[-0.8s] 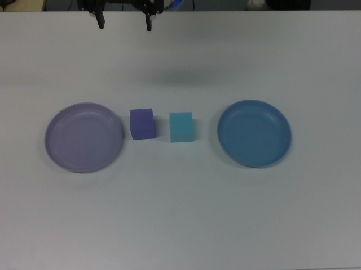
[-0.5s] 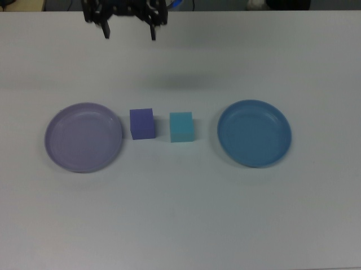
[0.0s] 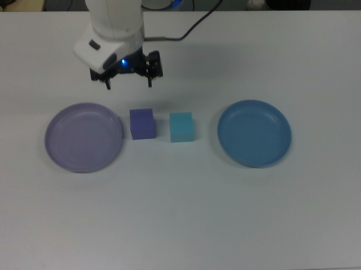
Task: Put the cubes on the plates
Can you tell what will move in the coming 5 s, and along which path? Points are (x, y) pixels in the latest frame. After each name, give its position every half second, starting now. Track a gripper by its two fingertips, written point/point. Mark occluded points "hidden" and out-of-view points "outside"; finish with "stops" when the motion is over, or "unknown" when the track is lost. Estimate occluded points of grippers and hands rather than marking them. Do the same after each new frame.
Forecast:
purple cube: (143, 124) (142, 124) (142, 124) (142, 124) (142, 125) (135, 126) (107, 128) (84, 135) stops
gripper: (111, 86)/(148, 84) (116, 119)/(149, 117) (117, 120)/(151, 118) (121, 119)/(154, 118) (127, 125)/(154, 123) (130, 126)/(151, 127) (96, 122)/(118, 128) (75, 130)/(98, 140) (76, 121)/(107, 134) (156, 127)/(190, 129) (166, 126)/(197, 125)

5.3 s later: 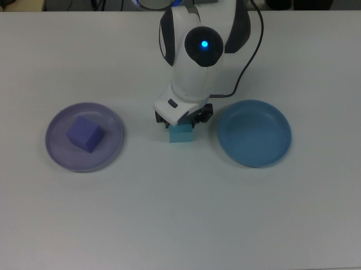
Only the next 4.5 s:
light blue cube: (180, 128) (177, 120) (235, 111) (248, 125) stops
gripper: (168, 126)/(193, 126) (166, 116)/(188, 118) (223, 109)/(245, 108) (237, 124)/(257, 123) (237, 105)/(273, 104) (169, 24)/(213, 27) (111, 21)/(152, 25) (107, 30)/(148, 34) (93, 23)/(136, 28) (77, 15)/(120, 20)

